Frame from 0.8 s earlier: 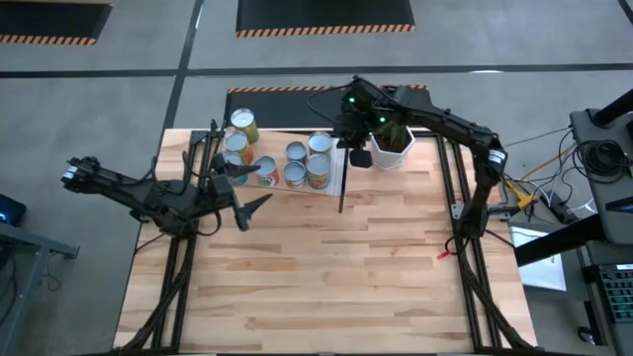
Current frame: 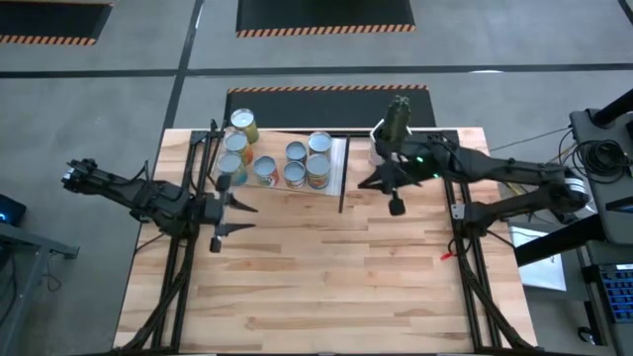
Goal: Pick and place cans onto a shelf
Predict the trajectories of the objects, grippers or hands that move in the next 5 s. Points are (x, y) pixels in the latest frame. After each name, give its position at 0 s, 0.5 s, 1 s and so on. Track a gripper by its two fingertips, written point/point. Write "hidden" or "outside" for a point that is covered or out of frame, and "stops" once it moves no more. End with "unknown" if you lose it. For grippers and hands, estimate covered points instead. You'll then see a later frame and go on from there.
robot's left gripper: (258, 212)/(257, 225) (247, 226)/(247, 227) (245, 228)/(245, 228) (239, 226)/(239, 226) (238, 218)/(238, 218) (240, 218)/(240, 219) stops
robot's right gripper: (356, 185)/(356, 185) (372, 196)/(372, 195) (375, 200)/(375, 200) (382, 202)/(382, 202) (389, 205)/(389, 205) (400, 205)/(400, 205) stops

